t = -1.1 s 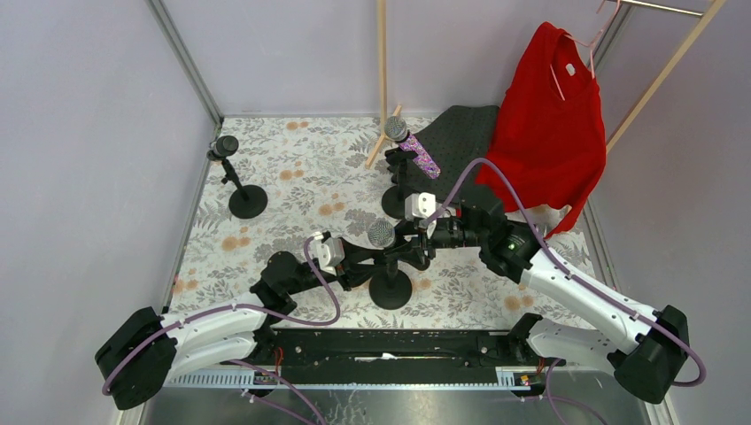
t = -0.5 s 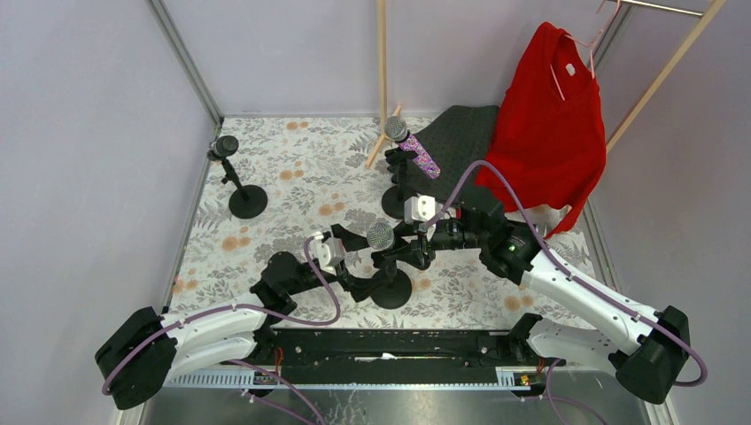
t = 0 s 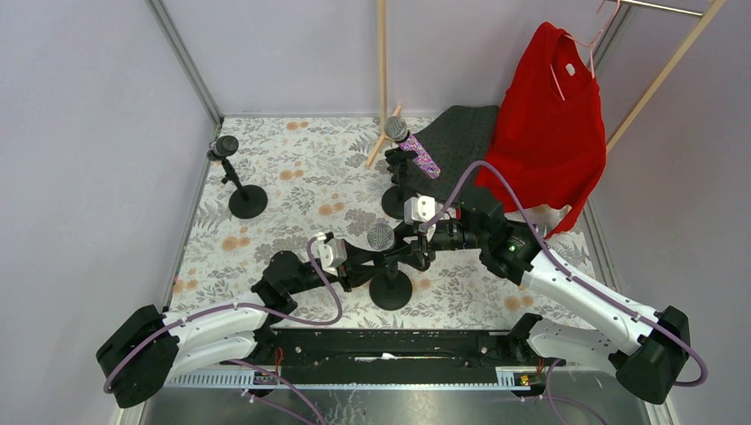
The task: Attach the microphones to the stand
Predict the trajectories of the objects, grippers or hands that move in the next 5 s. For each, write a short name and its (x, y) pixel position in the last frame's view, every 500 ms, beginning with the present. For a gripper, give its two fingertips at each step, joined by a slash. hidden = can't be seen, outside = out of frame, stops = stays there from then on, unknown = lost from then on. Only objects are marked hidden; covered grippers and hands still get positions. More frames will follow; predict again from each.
black microphone with silver head: (398, 247) (399, 248) (399, 248) (399, 248) (399, 248) (399, 248) (395, 241) (388, 230) (372, 206) (356, 182) (341, 158)
black round-base microphone stand: (391, 282) (392, 283) (392, 283) (392, 283) (392, 283) (392, 283) (388, 278) (382, 270) (368, 249) (356, 225) (345, 203)
robot's left gripper: (386, 258)/(388, 265) (385, 253)/(391, 273) (382, 245)/(393, 280) (374, 244)/(386, 279) (372, 252)/(384, 285) (385, 265)/(398, 297) (395, 260)/(404, 278) (396, 261)/(400, 269) (358, 216)/(364, 221) (343, 181)/(349, 185) (331, 179)/(356, 196)
robot's right gripper: (385, 255)/(385, 237) (385, 256)/(385, 238) (385, 257)/(386, 235) (392, 255)/(395, 219) (408, 255)/(415, 218) (415, 260)/(424, 224) (421, 262)/(430, 230) (424, 266)/(433, 232) (436, 274)/(446, 240) stops

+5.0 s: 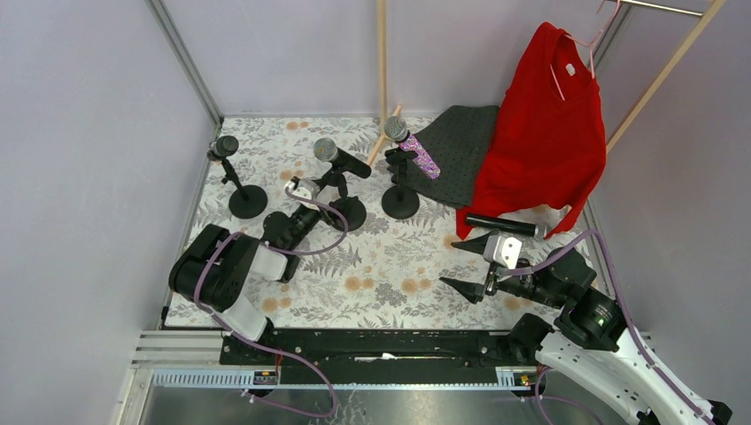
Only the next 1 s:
robot's left gripper: (331, 178)/(357, 194) (311, 206)/(337, 215) (290, 212)/(316, 206)
robot's right gripper: (439, 276)/(450, 244) (442, 259)/(464, 232) (454, 235)/(488, 228)

